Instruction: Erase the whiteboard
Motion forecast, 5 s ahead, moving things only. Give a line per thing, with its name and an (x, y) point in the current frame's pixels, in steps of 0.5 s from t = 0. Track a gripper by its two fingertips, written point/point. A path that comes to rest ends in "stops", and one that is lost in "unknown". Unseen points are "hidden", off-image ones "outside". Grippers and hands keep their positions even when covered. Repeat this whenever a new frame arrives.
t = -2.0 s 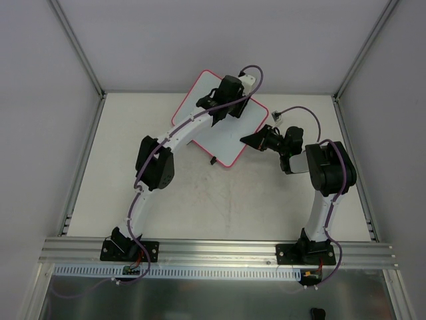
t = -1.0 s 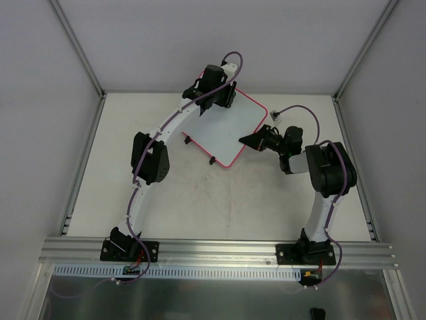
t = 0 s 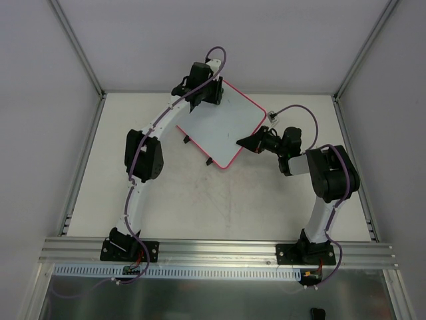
pink-framed whiteboard: (217, 119) (211, 125) (205, 131) stops
green eraser: hidden (194, 153) (180, 175) (174, 186) (171, 191) (172, 192) (172, 192) (172, 192) (172, 192) (175, 183) (183, 161)
robot's left gripper: (216, 97)/(222, 98) (194, 155)/(199, 155) (178, 166)/(185, 166) (172, 187)/(178, 187) (167, 190)/(176, 190) (165, 192)/(176, 191) (166, 193)/(176, 192) (166, 192)/(176, 191) (167, 192)/(176, 191) (170, 190)/(177, 190) (182, 158)/(189, 158)

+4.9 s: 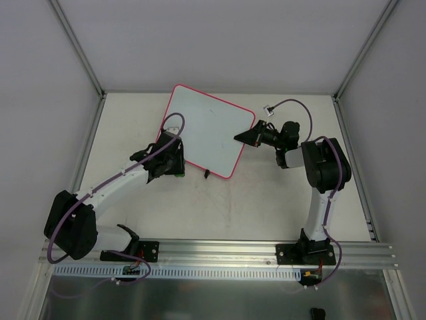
green eraser: (180, 168) hidden hidden hidden hidden hidden hidden hidden hidden (200, 180) (171, 192)
robot's left gripper: (177, 168)/(184, 168) (206, 140)/(212, 141) (219, 111)/(225, 113) (212, 105)/(218, 106) (200, 101)/(206, 102) (218, 113)/(224, 115) (223, 119)/(229, 121) (220, 145)/(226, 147) (217, 158)/(222, 160) (191, 189)/(197, 190) (168, 193)/(175, 192)

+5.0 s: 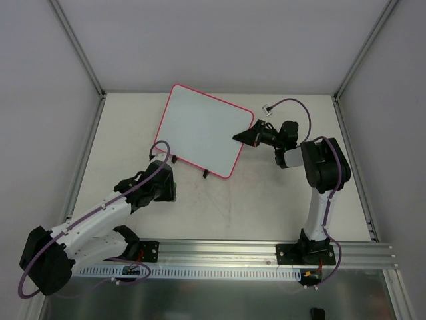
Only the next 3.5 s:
green eraser: (171, 192) (168, 198) (167, 201) stops
robot's left gripper: (168, 193)/(175, 192) (163, 203)/(170, 202) (158, 201)/(180, 198) (157, 201)/(180, 197) (157, 200)/(179, 196) (154, 189)/(175, 185) (146, 184)/(167, 180) (145, 183)/(167, 180)
robot's right gripper: (234, 137)/(234, 137) (234, 137)/(234, 137) (234, 137)/(234, 137) (234, 138)/(236, 138) (239, 142)/(243, 142) (254, 152)/(260, 151) (261, 163)/(271, 162) (269, 177)/(284, 178)

